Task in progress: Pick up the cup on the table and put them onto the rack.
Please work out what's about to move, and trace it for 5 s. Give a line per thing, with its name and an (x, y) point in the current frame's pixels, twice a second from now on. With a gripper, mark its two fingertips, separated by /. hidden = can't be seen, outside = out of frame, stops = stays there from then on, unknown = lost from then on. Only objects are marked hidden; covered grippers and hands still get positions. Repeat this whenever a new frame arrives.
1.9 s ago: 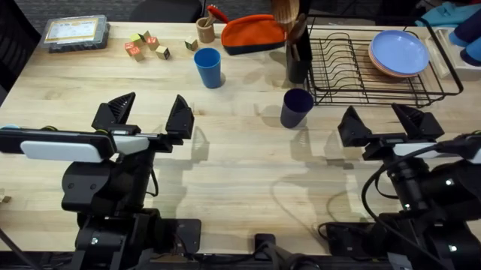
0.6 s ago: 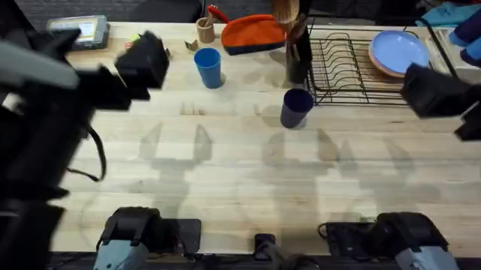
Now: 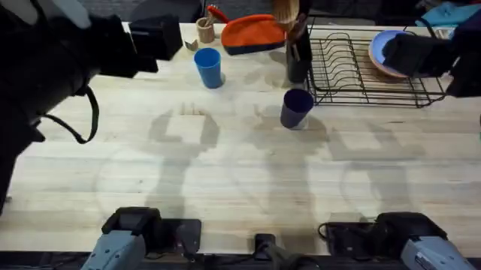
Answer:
dark purple cup: (296, 108) (296, 108) (296, 108) (296, 108) (296, 108) (296, 108) (296, 108) (296, 108) (303, 111) (333, 82) (362, 60)
right gripper: (386, 46)/(445, 38) (380, 54)/(437, 43) (365, 63)/(415, 46) (333, 75)/(378, 59) (300, 88)/(341, 72) (291, 95)/(329, 81) (288, 106)/(323, 93) (299, 107)/(313, 103) (305, 108)/(312, 105) (339, 86)/(347, 83) (373, 70)/(380, 68)

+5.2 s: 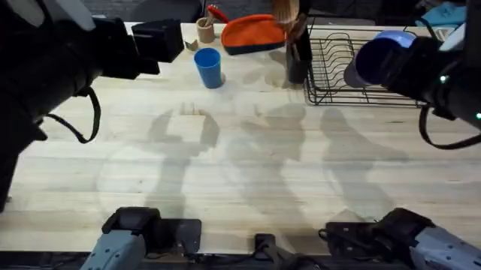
dark purple cup: (373, 63) (362, 34) (340, 45) (331, 60) (328, 77) stops
right gripper: (384, 74)/(392, 72) (369, 38)/(376, 37) (346, 43)/(353, 42) (338, 56)/(345, 56) (336, 71)/(342, 72) (334, 71)/(342, 74) (332, 66)/(345, 76) (334, 68)/(340, 71) (333, 66)/(339, 69) (333, 67)/(342, 73) (330, 62)/(347, 78)

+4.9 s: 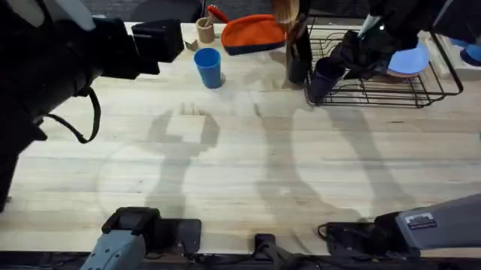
left gripper: (110, 20)/(174, 22) (110, 20)/(174, 22) (110, 20)/(174, 22) (110, 20)/(174, 22) (113, 20)/(177, 23) (126, 18)/(184, 22) (145, 13)/(192, 16) (162, 12)/(199, 15) (169, 25)/(204, 30) (179, 42)/(210, 47) (184, 49)/(210, 53)
right gripper: (331, 62)/(346, 78) (331, 60)/(349, 76) (341, 54)/(368, 64) (377, 58)/(426, 64) (421, 69)/(472, 72) (430, 74)/(479, 79) (427, 79)/(478, 85) (425, 84)/(476, 90) stops

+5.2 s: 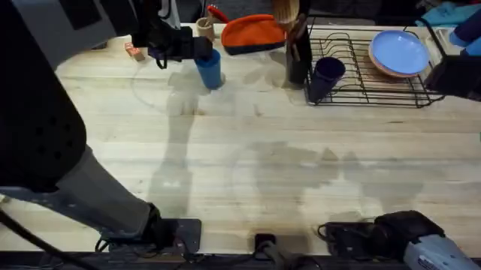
blue cup: (209, 67) (205, 67) (207, 45) (235, 47) (297, 38) (353, 25) (355, 28) (351, 33) (346, 35) (342, 42) (337, 50)
left gripper: (184, 49)/(209, 52) (191, 57)/(200, 58) (192, 35)/(199, 36) (221, 35)/(229, 36) (285, 23)/(293, 25) (340, 9)/(349, 11) (344, 13)/(352, 16) (342, 21)/(349, 24) (337, 24)/(345, 27) (334, 32)/(341, 35) (330, 41)/(338, 44)

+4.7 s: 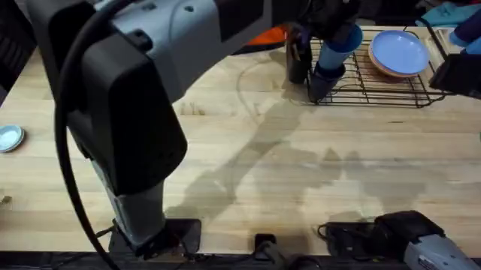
blue cup: (340, 46) (336, 53) (332, 61) (332, 61) (331, 66) (330, 73) stops
left gripper: (332, 36)/(340, 39) (329, 44)/(337, 47) (326, 52)/(334, 55) (326, 52)/(334, 55) (325, 57)/(332, 60) (320, 57)/(333, 62) (312, 55)/(337, 63) (308, 54)/(339, 64) (310, 48)/(342, 58) (314, 33)/(349, 43) (317, 20)/(356, 30)

